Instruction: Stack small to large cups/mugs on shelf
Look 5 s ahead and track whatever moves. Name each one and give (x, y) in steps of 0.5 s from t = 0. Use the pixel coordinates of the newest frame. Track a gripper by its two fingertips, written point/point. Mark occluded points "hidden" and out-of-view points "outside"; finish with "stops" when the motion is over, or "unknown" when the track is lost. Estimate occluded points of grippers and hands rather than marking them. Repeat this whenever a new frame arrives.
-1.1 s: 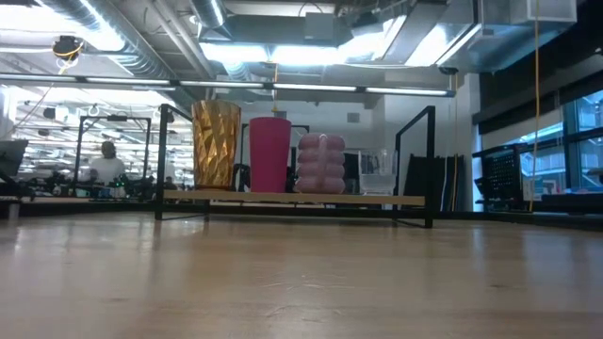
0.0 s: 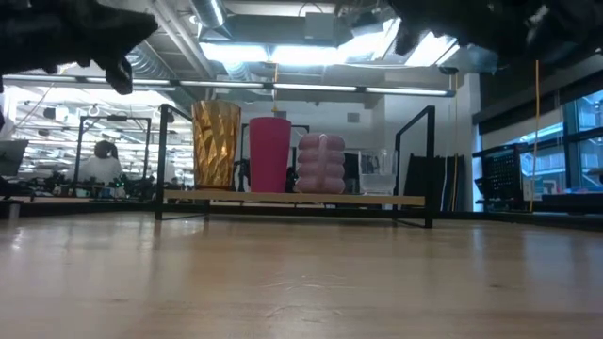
robot's left gripper: (158, 24)/(156, 20) (160, 54)/(158, 50) (162, 57)/(160, 53) (164, 68)/(163, 65) (167, 78)/(166, 75) (167, 79)/(166, 76) (166, 85)/(166, 81) (165, 91)/(164, 89) stops
robot's right gripper: outside (407, 66)/(401, 69) outside outside outside outside (499, 36)/(491, 43) (521, 89)/(513, 99) stops

